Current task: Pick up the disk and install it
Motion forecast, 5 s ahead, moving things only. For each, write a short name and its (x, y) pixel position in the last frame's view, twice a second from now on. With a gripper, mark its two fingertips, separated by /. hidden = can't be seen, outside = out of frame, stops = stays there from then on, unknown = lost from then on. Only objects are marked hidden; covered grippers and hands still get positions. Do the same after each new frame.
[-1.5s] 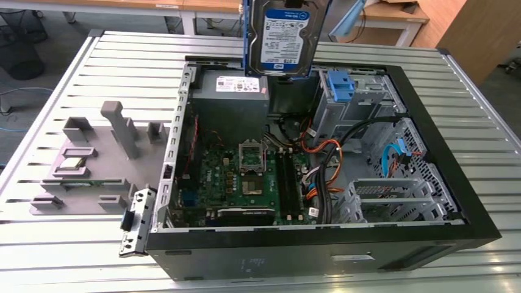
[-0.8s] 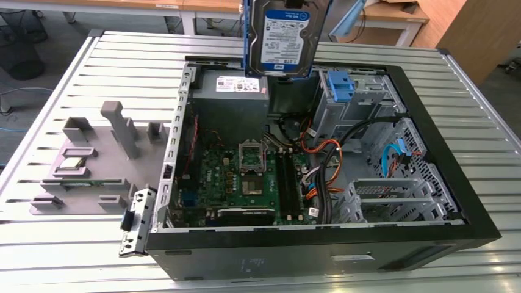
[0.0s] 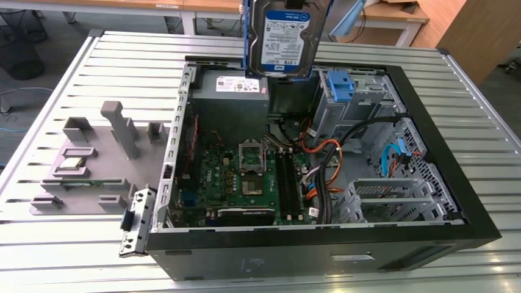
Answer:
hard disk in blue caddy: (286, 32) (286, 32) (286, 33) (286, 34) (287, 35) (287, 36) (287, 37) (288, 39) (289, 42) (291, 46) (292, 49)
gripper: outside/(289, 8) outside/(289, 8) outside/(289, 9) outside/(289, 9) outside/(290, 10) (288, 0)/(290, 11) (288, 1)/(290, 12) (289, 4)/(291, 15) (290, 7)/(292, 19) (291, 11)/(293, 23) (292, 14)/(294, 27)

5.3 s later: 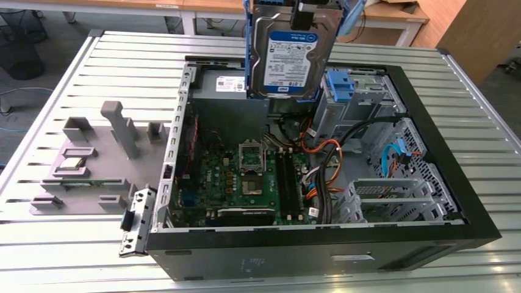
hard disk in blue caddy: (292, 51) (293, 55) (294, 59) (295, 62) (296, 65) (297, 67) (297, 68) (297, 68) (298, 69) (298, 71) (299, 74)
gripper: (293, 16)/(295, 29) (294, 20)/(296, 33) (295, 23)/(298, 36) (296, 27)/(299, 40) (298, 30)/(300, 43) (298, 32)/(301, 46) (298, 32)/(301, 46) (298, 33)/(301, 47) (299, 33)/(301, 47) (299, 35)/(302, 49) (300, 38)/(303, 52)

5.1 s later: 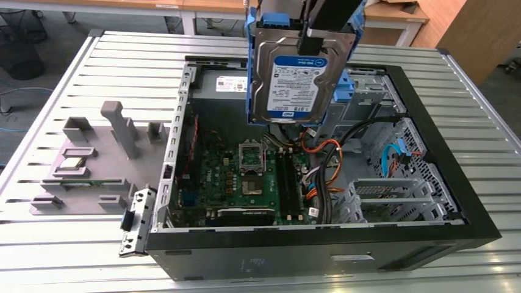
hard disk in blue caddy: (299, 74) (299, 78) (300, 81) (301, 84) (302, 87) (303, 91) (304, 94) (305, 94) (310, 94) stops
gripper: (300, 38)/(303, 53) (301, 42)/(304, 56) (302, 45)/(305, 60) (303, 48)/(306, 64) (304, 52)/(307, 68) (305, 56)/(308, 73) (305, 57)/(308, 74) (306, 57)/(309, 74) (313, 57)/(316, 74) stops

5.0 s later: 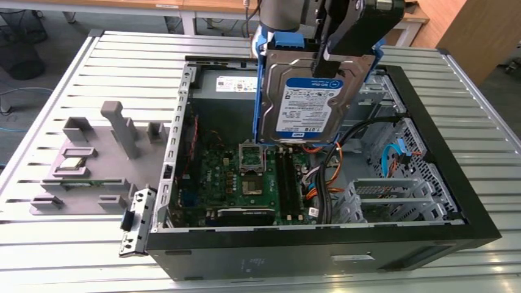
hard disk in blue caddy: (312, 94) (315, 94) (322, 95) (329, 95) (330, 95) (331, 95) (333, 95) (338, 95) (343, 95) (347, 95) (351, 95)
gripper: (314, 57)/(317, 74) (317, 57)/(320, 74) (324, 57)/(328, 74) (333, 58)/(337, 74) (334, 58)/(338, 74) (334, 58)/(338, 74) (337, 58)/(342, 74) (342, 58)/(347, 74) (348, 58)/(353, 74) (353, 58)/(359, 74) (359, 58)/(365, 74)

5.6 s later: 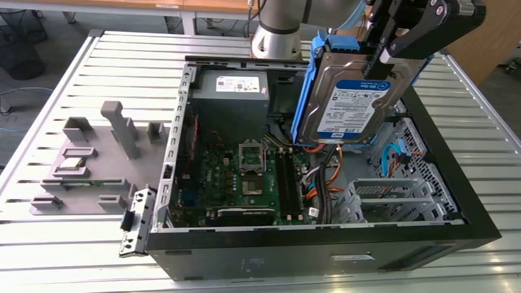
hard disk in blue caddy: (357, 95) (357, 95) (358, 95) (362, 95) (369, 96) (379, 96) (388, 96) (389, 97) (390, 98) stops
gripper: (362, 58)/(368, 74) (362, 58)/(368, 74) (363, 58)/(369, 74) (368, 58)/(375, 74) (376, 58)/(383, 74) (387, 58)/(394, 74) (396, 58)/(403, 75) (396, 59)/(404, 75) (397, 60)/(405, 76) (398, 62)/(406, 78) (399, 63)/(407, 80)

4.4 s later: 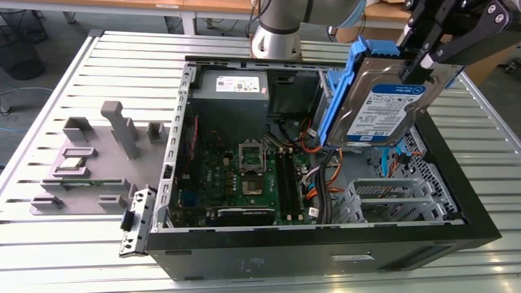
hard disk in blue caddy: (391, 98) (391, 101) (390, 103) (389, 105) (388, 108) (388, 112) (390, 117) (391, 122) (393, 127) (395, 130) (397, 134)
gripper: (398, 61)/(406, 78) (399, 63)/(407, 80) (398, 65)/(406, 82) (396, 69)/(404, 86) (395, 72)/(402, 89) (395, 75)/(403, 92) (397, 80)/(405, 98) (399, 86)/(407, 104) (401, 92)/(409, 110) (403, 97)/(411, 116) (403, 102)/(412, 121)

